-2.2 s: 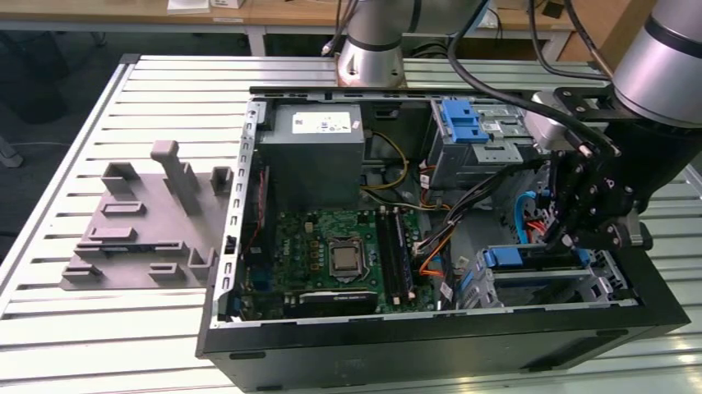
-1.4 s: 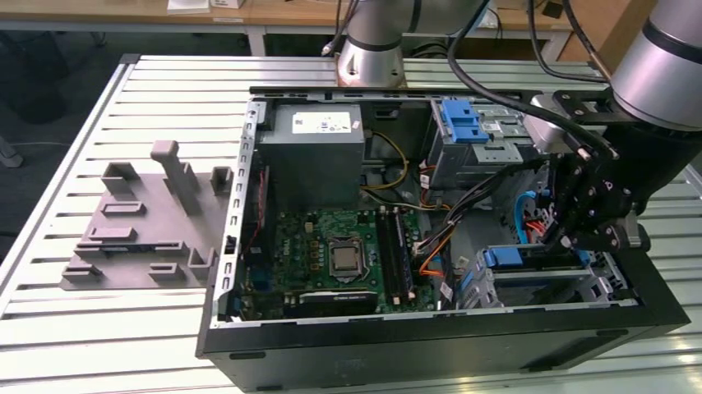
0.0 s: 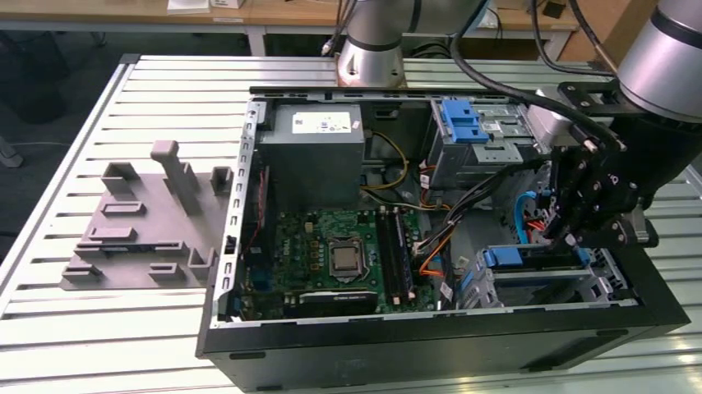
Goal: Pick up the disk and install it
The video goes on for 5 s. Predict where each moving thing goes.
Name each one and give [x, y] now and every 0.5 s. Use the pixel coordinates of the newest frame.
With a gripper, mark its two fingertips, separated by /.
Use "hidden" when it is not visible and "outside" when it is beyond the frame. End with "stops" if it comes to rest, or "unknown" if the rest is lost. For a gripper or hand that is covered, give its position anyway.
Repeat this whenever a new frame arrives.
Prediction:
gripper: [556, 236]/[562, 247] [558, 234]/[564, 244] [561, 239]/[561, 239] [561, 239]/[561, 239] [561, 238]/[561, 239] [560, 238]/[561, 239] [556, 239]/[556, 239] [554, 239]/[554, 239] [558, 234]/[559, 234] [555, 231]/[556, 232] [554, 229]/[554, 229]

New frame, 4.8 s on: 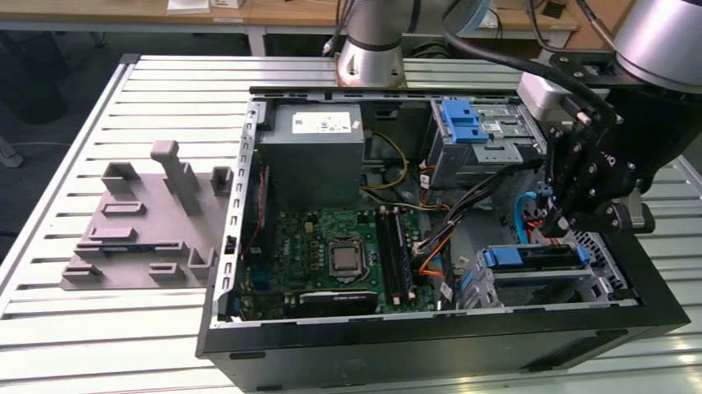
gripper: [553, 231]/[553, 231] [558, 224]/[558, 224] [561, 217]/[562, 218] [558, 215]/[558, 216] [556, 212]/[556, 213] [555, 208]/[555, 208] [550, 199]/[550, 200] [547, 194]/[548, 194] [547, 191]/[547, 192] stops

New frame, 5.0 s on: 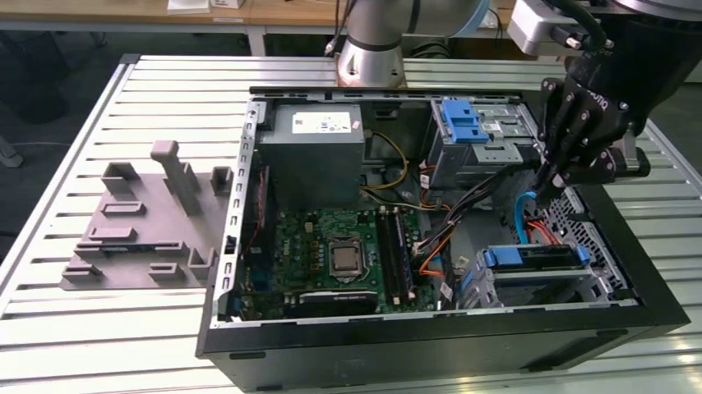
gripper: [544, 188]/[548, 194] [542, 187]/[548, 198] [541, 189]/[547, 199] [539, 191]/[545, 202] [538, 193]/[544, 203] [537, 194]/[543, 205] [537, 197]/[542, 208] [536, 202]/[542, 213] [535, 206]/[541, 217] [533, 210]/[538, 221] [531, 214]/[536, 224]

